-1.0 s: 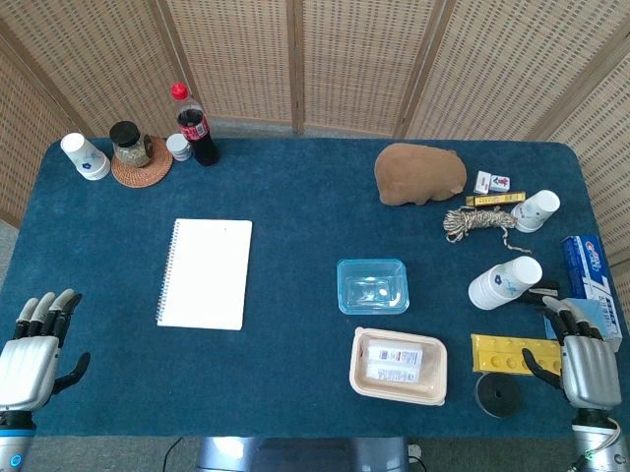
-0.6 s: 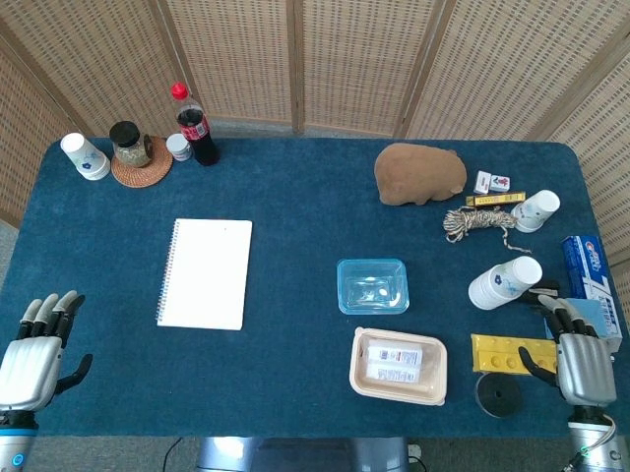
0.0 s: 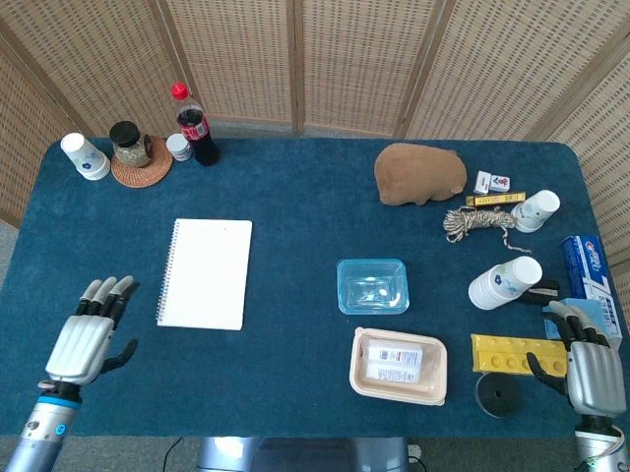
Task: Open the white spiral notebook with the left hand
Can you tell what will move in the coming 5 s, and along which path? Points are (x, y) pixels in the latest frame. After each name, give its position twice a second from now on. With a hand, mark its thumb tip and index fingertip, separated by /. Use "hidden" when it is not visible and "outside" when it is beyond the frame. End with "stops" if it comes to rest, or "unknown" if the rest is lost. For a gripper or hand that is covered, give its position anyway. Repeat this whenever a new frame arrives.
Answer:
white spiral notebook: (206, 273) (206, 273) (206, 273) (206, 273) (203, 270) (197, 264) (189, 254) (161, 251) (150, 258) stops
left robot hand: (135, 341)/(138, 283) (213, 336)/(232, 284) (239, 331)/(259, 283) (245, 331)/(262, 285) (244, 324)/(259, 276) (228, 311)/(237, 263) (198, 292)/(195, 244) (110, 293)/(89, 247) (43, 325)/(15, 281) (55, 336)/(34, 286) (72, 353)/(62, 301)
right robot hand: (530, 354)/(545, 314) (544, 356)/(559, 317) (556, 358)/(572, 319) (564, 361)/(581, 321) (567, 360)/(586, 320) (571, 360)/(593, 319) (578, 360)/(601, 319) (576, 357)/(601, 316) (566, 353)/(587, 312) (553, 353)/(572, 310) (534, 347)/(548, 305)

